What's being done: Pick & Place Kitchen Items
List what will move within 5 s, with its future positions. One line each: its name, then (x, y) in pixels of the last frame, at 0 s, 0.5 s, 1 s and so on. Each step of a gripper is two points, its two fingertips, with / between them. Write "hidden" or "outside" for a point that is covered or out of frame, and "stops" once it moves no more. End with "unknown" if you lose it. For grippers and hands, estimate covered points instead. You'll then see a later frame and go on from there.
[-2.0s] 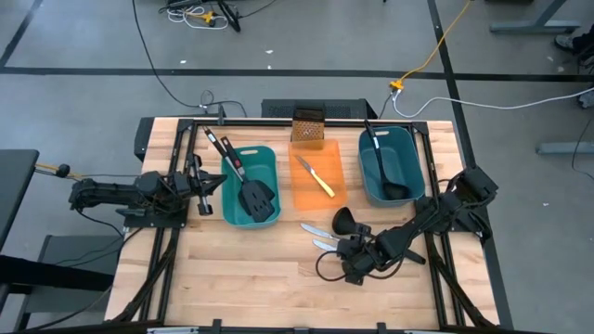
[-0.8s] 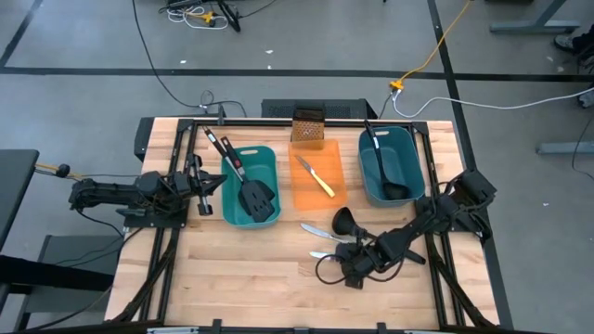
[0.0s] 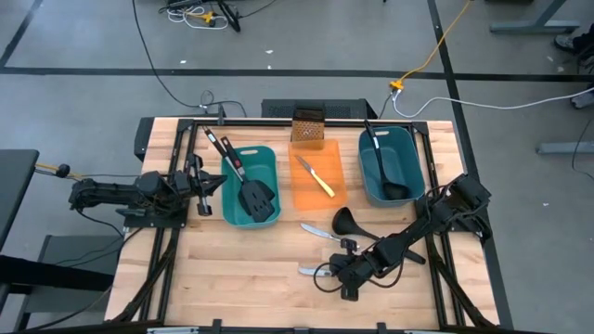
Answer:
silver table knife: (331, 274) (331, 274) (331, 272) (329, 267) (334, 250) (343, 226) (374, 191) (399, 170) (398, 176) (393, 177) (391, 163)
robot's right gripper: (333, 275)/(333, 272) (333, 275)/(333, 272) (333, 272)/(333, 270) (331, 269)/(331, 267) (330, 258)/(330, 255) (342, 230)/(341, 227) (374, 194)/(374, 190) (401, 171)/(401, 168) (402, 174)/(402, 171) (390, 182)/(390, 179) (394, 168)/(395, 165)

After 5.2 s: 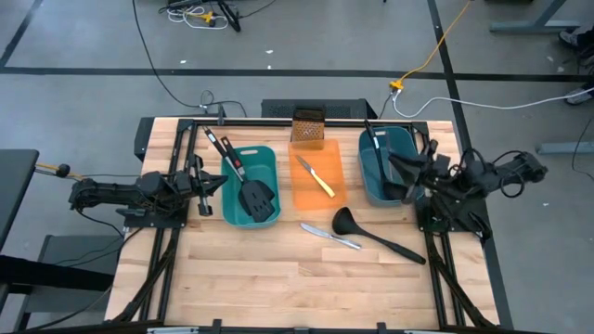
silver table knife: (390, 158) (343, 148) (319, 152) (315, 157) (315, 165) (314, 172) (316, 175) stops
robot's right gripper: (390, 159)/(391, 156) (347, 152)/(349, 149) (319, 155)/(320, 153) (315, 160)/(316, 159) (315, 165)/(317, 164) (313, 173)/(315, 172) (315, 176)/(317, 174) (315, 178)/(317, 176) (314, 178)/(317, 175) (306, 158)/(308, 154) (348, 143)/(348, 142)

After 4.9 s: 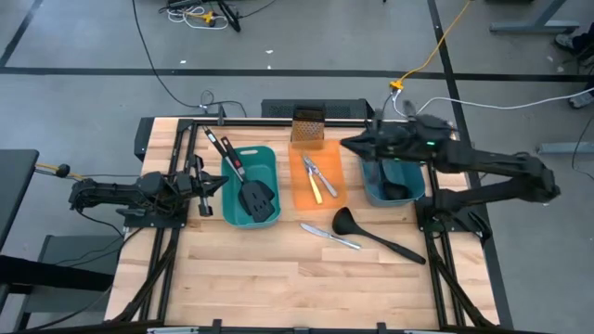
robot's left gripper: (229, 178)/(229, 179) (229, 178)/(229, 179) (229, 178)/(229, 179) (229, 178)/(229, 179) (229, 177)/(229, 178) (229, 180)/(229, 181) (253, 186)/(253, 187) (313, 218)/(312, 222) (344, 228)/(337, 238) (343, 224)/(333, 230) (339, 221)/(329, 227)
robot's right gripper: (340, 143)/(340, 142) (385, 156)/(385, 156) (388, 176)/(388, 176) (383, 181)/(383, 181) (380, 183)/(380, 182) (380, 183)/(380, 183) (379, 183)/(379, 183) (378, 185)/(377, 185) stops

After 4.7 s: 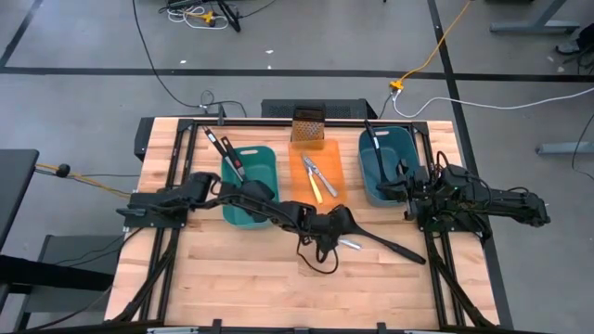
robot's left gripper: (341, 223)/(331, 228) (337, 223)/(327, 228) (335, 219)/(330, 221) (333, 219)/(333, 220) (337, 223)/(335, 224) (298, 225)/(298, 225) (244, 184)/(244, 184) (237, 181)/(237, 182) stops
robot's right gripper: (377, 188)/(377, 188) (377, 188)/(377, 188) (377, 188)/(377, 188) (377, 188)/(377, 188) (377, 186)/(377, 186) (377, 185)/(377, 184) (378, 184)/(378, 183) (372, 185)/(372, 185) (369, 211)/(369, 209) (375, 247)/(382, 238) (370, 252)/(380, 241)

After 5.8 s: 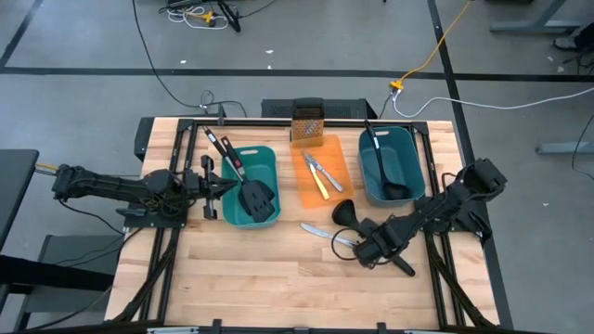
black ladle: (369, 237) (368, 238) (367, 238) (366, 221) (363, 182) (376, 165) (390, 148) (401, 137) (404, 147) (410, 153) (416, 152)
robot's right gripper: (373, 248)/(381, 239) (373, 249)/(376, 245) (374, 249)/(377, 245) (367, 248)/(369, 245) (370, 196)/(373, 192) (375, 145)/(378, 141) (401, 130)/(403, 126) (418, 127)/(419, 123) (419, 140)/(420, 135) (422, 156)/(423, 152) (424, 158)/(426, 154)

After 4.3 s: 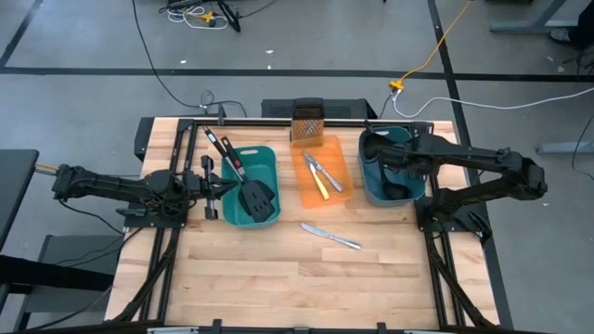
robot's right gripper: (419, 149)/(420, 145) (422, 157)/(424, 153) (429, 160)/(431, 156) (428, 157)/(430, 153) (429, 154)/(429, 150) (417, 145)/(416, 141) (412, 152)/(411, 148) (414, 150)/(413, 144) (405, 140)/(407, 134) (402, 145)/(402, 144) (419, 164)/(419, 164)

